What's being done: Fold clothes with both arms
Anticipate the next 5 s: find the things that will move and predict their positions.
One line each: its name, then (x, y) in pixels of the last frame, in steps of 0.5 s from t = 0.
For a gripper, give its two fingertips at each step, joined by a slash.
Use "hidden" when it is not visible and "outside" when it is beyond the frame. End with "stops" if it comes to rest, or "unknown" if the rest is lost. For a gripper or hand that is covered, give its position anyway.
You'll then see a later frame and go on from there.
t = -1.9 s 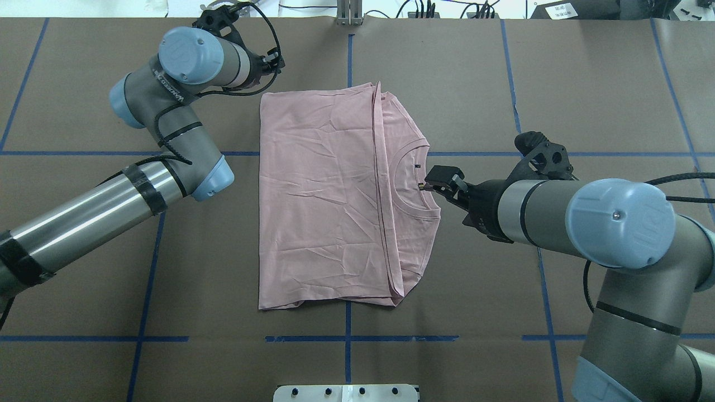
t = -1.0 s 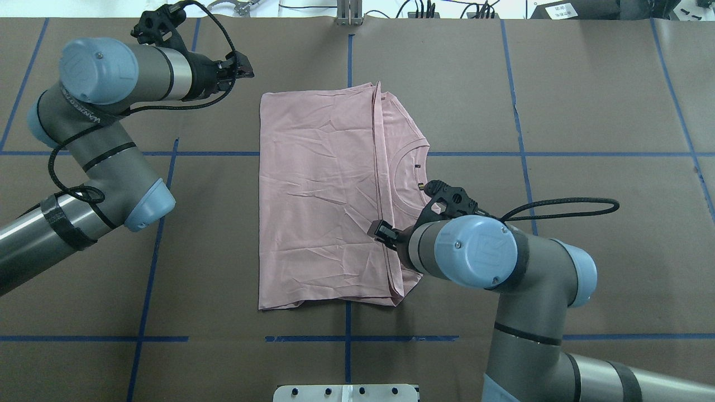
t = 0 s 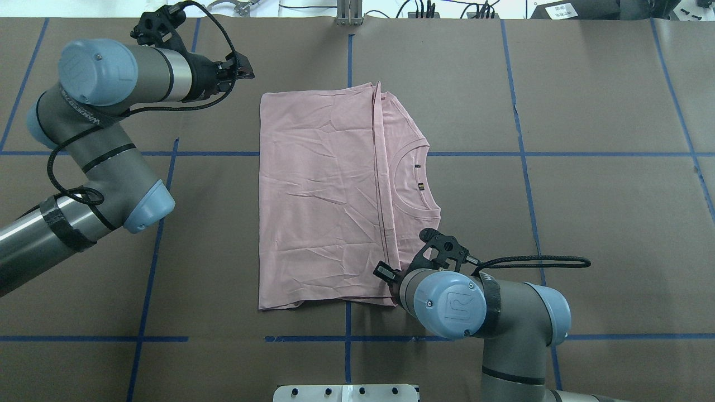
robot's left gripper: (230, 86)/(251, 73) (230, 85)/(252, 72) (231, 84)/(252, 72) (227, 87)/(249, 74) (256, 165)/(277, 148) (266, 274)/(288, 257) (260, 298)/(282, 281) (258, 308)/(279, 291) (257, 308)/(275, 293) (265, 301)/(266, 300) (267, 301)/(268, 300)
robot's right gripper: (387, 275)/(412, 290) (394, 276)/(418, 290) (402, 282)/(407, 285) (399, 279)/(400, 279) stops

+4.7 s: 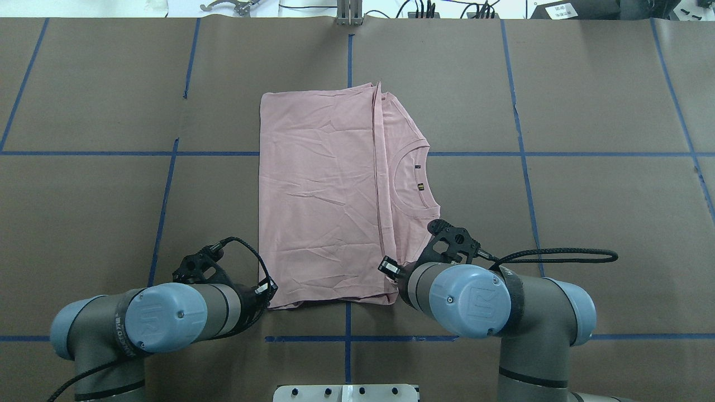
pink t-shirt: (341, 195) (342, 190) (343, 185) (343, 179) (341, 173) (342, 170) stops
robot's left gripper: (266, 300)/(267, 300) (266, 301)/(267, 300) (266, 228)/(267, 227) (256, 161)/(257, 161) (255, 136)/(255, 136) (255, 132)/(256, 131) (225, 97)/(246, 86) (182, 94)/(216, 84) (25, 74)/(61, 80) outside outside
robot's right gripper: (400, 277)/(400, 277) (409, 276)/(409, 276) (409, 210)/(410, 210) (395, 148)/(395, 149) (384, 124)/(384, 124) (383, 115)/(383, 115) (386, 67)/(405, 79) (449, 46)/(484, 60) (606, 32)/(648, 37) (714, 109)/outside outside

